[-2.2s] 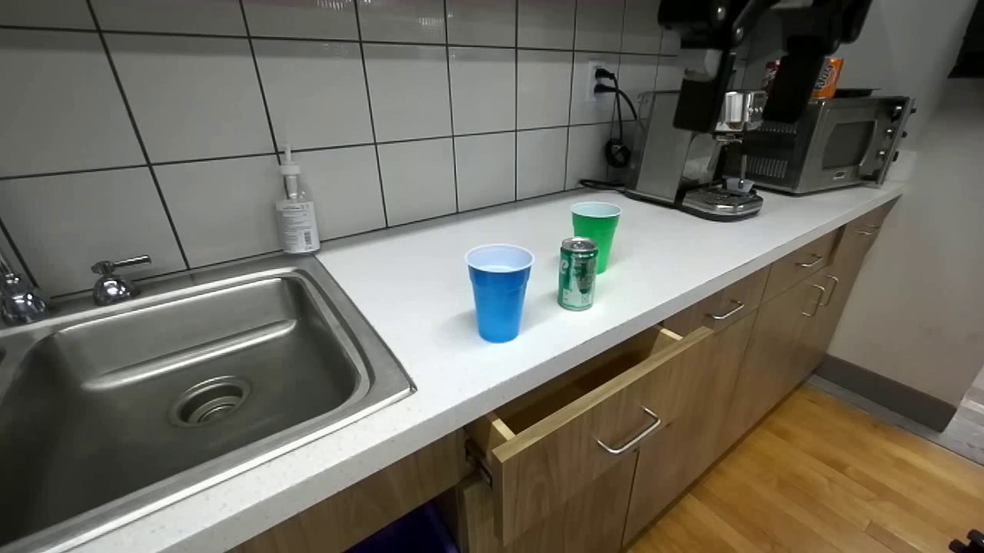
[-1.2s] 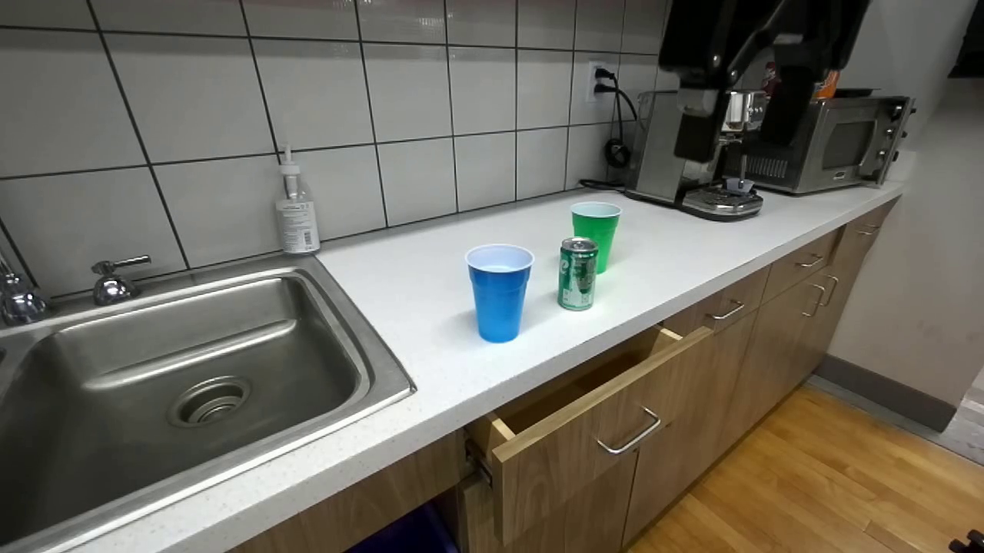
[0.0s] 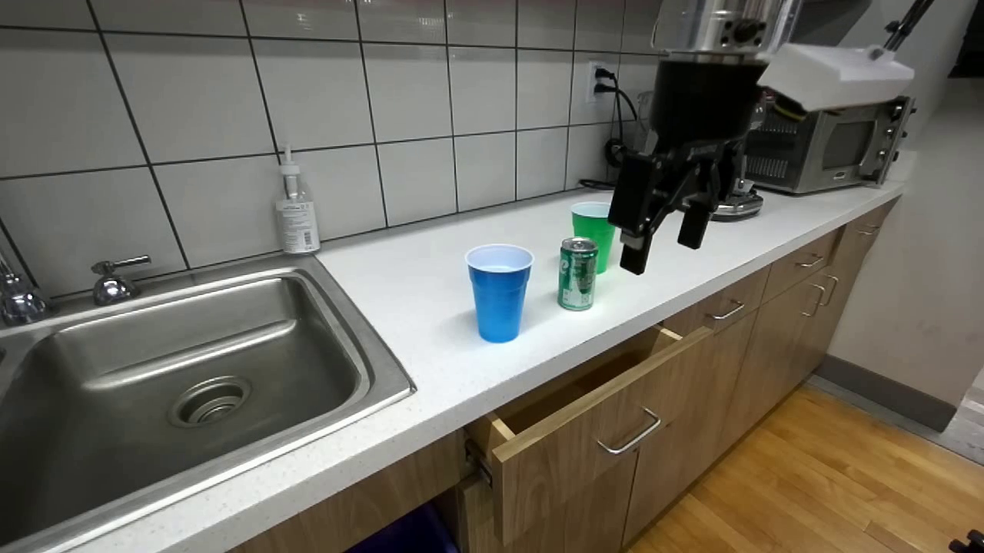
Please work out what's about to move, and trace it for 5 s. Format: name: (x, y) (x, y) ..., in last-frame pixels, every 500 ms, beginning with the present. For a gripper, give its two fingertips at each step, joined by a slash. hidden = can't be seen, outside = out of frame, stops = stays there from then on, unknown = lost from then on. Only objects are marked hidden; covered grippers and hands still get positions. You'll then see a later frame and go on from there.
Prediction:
gripper: (683, 243)/(634, 268) (652, 276)/(609, 303) (637, 309)/(596, 337) (634, 322)/(595, 350) (634, 322)/(594, 350) (634, 337)/(595, 365) (629, 352)/(590, 381) (623, 354)/(585, 382) stops

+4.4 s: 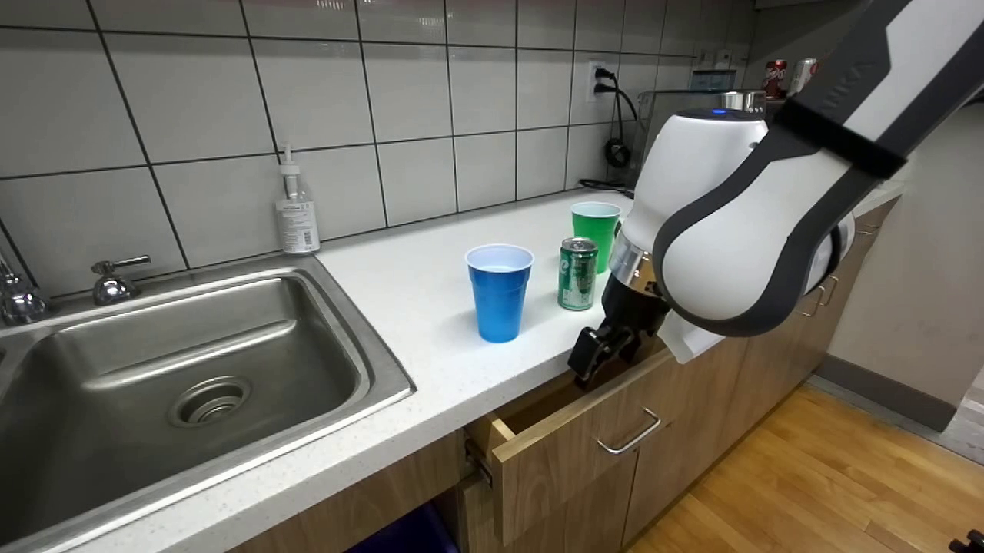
wooden drawer with metal handle: (581, 412) (581, 412) (581, 412) (582, 413) (586, 416) (594, 423) (600, 427) (609, 434) (619, 441) (627, 447) (632, 451)
gripper: (622, 358)/(583, 386) (617, 358)/(579, 385) (618, 366)/(580, 392) (617, 373)/(578, 397) (624, 378)/(586, 402) (637, 384)/(599, 411) (645, 387)/(606, 417) (662, 398)/(622, 430) (679, 411)/(640, 445) (695, 423)/(657, 460) (702, 430)/(663, 468)

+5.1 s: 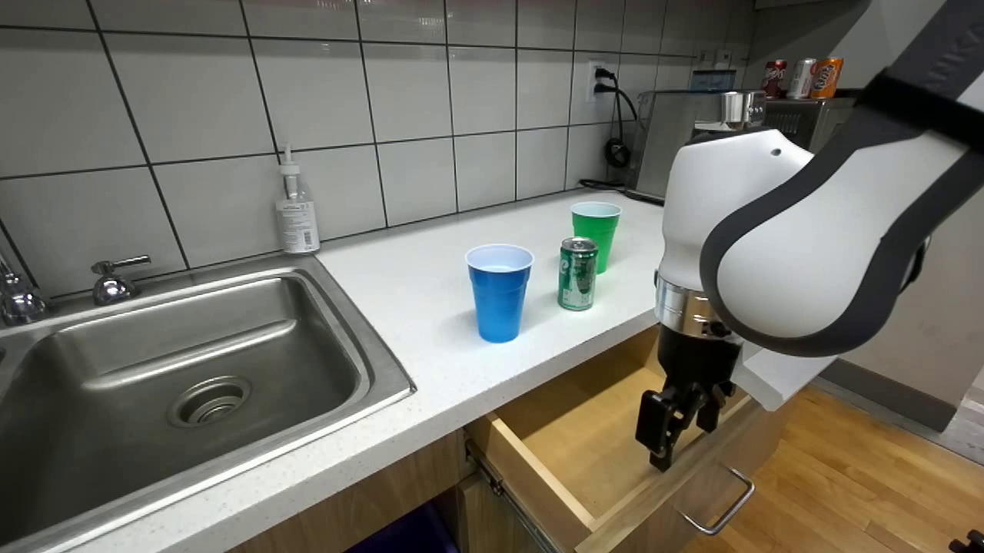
gripper: (701, 429)/(662, 466) (698, 405)/(656, 439) (690, 354)/(646, 382) (686, 308)/(643, 333) (678, 280)/(637, 303) (669, 269)/(629, 292) (649, 261)/(610, 284) (631, 255)/(592, 276) (612, 252)/(572, 272) (600, 253)/(560, 272) (590, 262)/(564, 274)

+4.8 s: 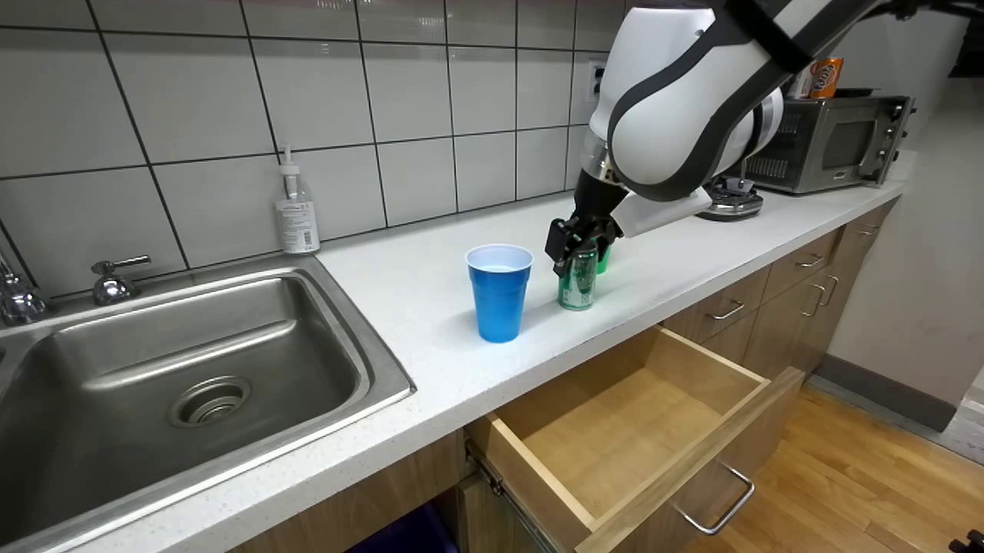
green soda can: (577, 273) (579, 273) (582, 272) (589, 273) (607, 293) (616, 329) (623, 355) (629, 377) (630, 390) (623, 400) (611, 408)
gripper: (594, 258)/(561, 274) (590, 262)/(564, 274) (588, 259)/(562, 271) (601, 261)/(574, 273) (621, 278)/(593, 293) (624, 308)/(598, 327) (631, 334)/(607, 357) (635, 353)/(612, 378) (636, 366)/(616, 393) (628, 377)/(608, 404) (619, 384)/(596, 408)

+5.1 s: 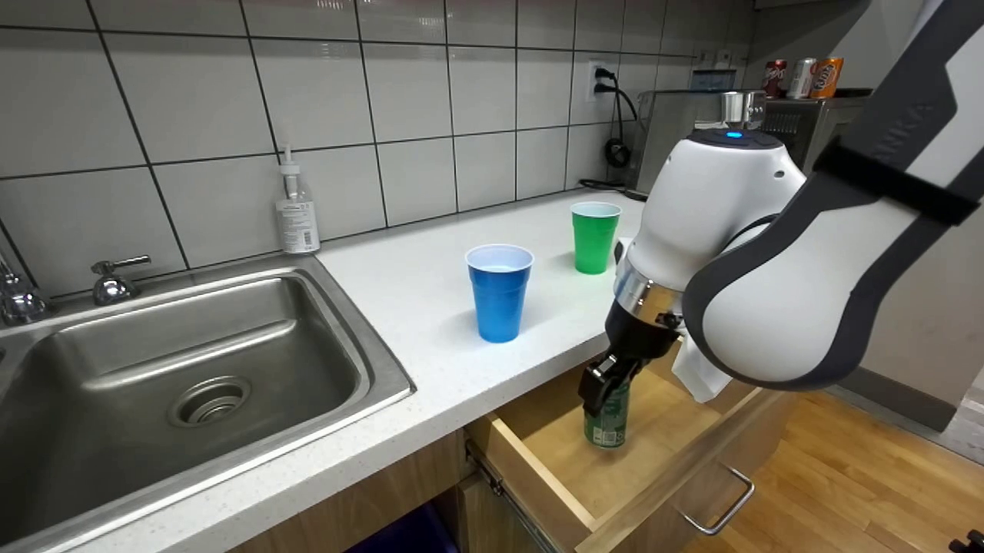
green soda can: (607, 410) (602, 422) (597, 433) stops
gripper: (615, 388)/(592, 411) (603, 406)/(578, 430) (604, 417)/(578, 441) (606, 412)/(574, 443) (606, 403)/(567, 440) (606, 393)/(566, 429) (629, 403)/(587, 439) (667, 388)/(625, 423) (695, 381)/(650, 415) (721, 370)/(678, 404) (747, 384)/(705, 420)

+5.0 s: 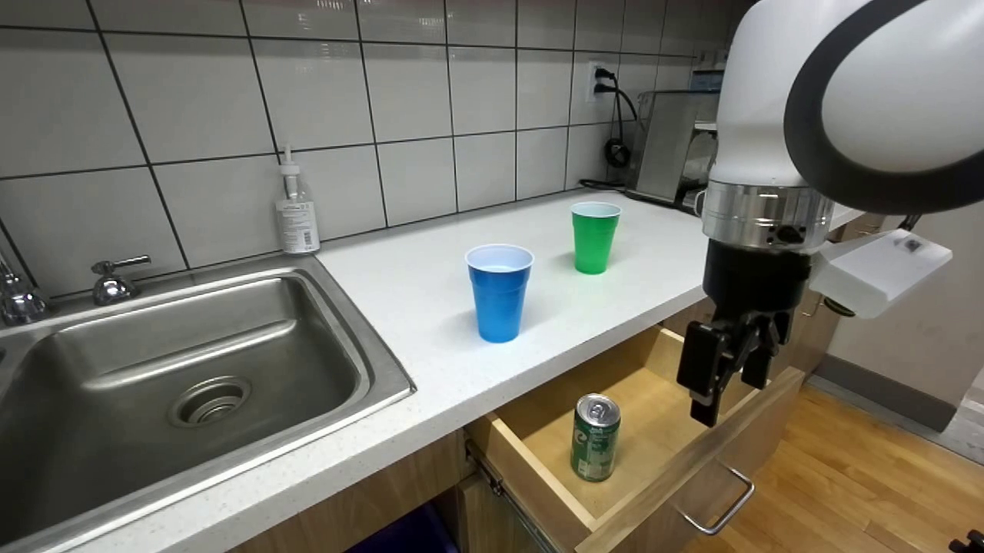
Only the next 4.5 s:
green soda can: (595, 438) (595, 438) (595, 438) (595, 438) (595, 438) (593, 436) (586, 430) (573, 418) (564, 411) (560, 406)
wooden drawer with metal handle: (633, 452) (633, 452) (633, 452) (633, 452) (633, 452) (632, 450) (626, 446) (615, 438) (608, 433) (603, 429)
gripper: (747, 384)/(705, 420) (780, 404)/(740, 444) (800, 424)/(760, 466) (796, 446)/(757, 490) (765, 449)/(727, 491) (746, 450)/(709, 491) (730, 440)/(695, 482) (710, 427)/(674, 468) (697, 420)/(658, 458) (696, 417)/(651, 450)

